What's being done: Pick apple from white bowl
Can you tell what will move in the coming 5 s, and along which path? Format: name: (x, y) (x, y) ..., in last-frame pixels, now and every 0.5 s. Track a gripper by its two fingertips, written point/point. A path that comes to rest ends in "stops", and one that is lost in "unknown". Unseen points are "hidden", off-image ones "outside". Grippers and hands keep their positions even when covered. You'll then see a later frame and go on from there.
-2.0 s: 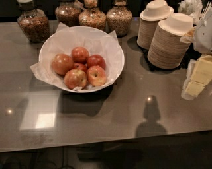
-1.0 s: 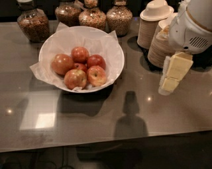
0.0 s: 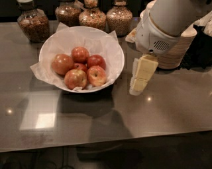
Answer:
robot gripper with yellow fingers: (134, 93)/(127, 39) (112, 88)/(107, 43) (98, 84)/(95, 49) (93, 82)/(89, 50) (83, 82)/(79, 51) (80, 85)/(75, 56) (77, 86)/(73, 60) (75, 85)/(72, 63) (75, 88)/(72, 66) stops

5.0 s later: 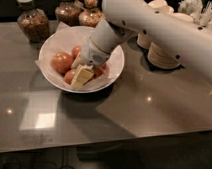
robot gripper with yellow fingers: (74, 87)/(73, 67) (74, 87)/(73, 67) (74, 87)/(73, 67) (74, 83)/(72, 67) (74, 70)/(72, 66) (74, 65)/(73, 62) (74, 63)/(73, 60) (75, 71)/(73, 54) (78, 82)/(73, 38) (67, 73)/(65, 44) (62, 72)/(60, 44)

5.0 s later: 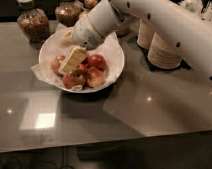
red-yellow apple: (63, 66) (63, 66) (63, 65) (63, 65) (63, 64) (64, 63) (64, 63) (68, 59) (75, 51) (88, 46) (97, 40)
robot gripper with yellow fingers: (62, 72)/(60, 44) (60, 73)/(60, 45) (59, 73)/(60, 48) (57, 73)/(59, 50) (57, 74)/(59, 52) (57, 74)/(59, 53) (58, 74)/(60, 53) (62, 69)/(62, 48) (71, 61)/(69, 42) (84, 56)/(81, 34) (93, 50)/(87, 28)

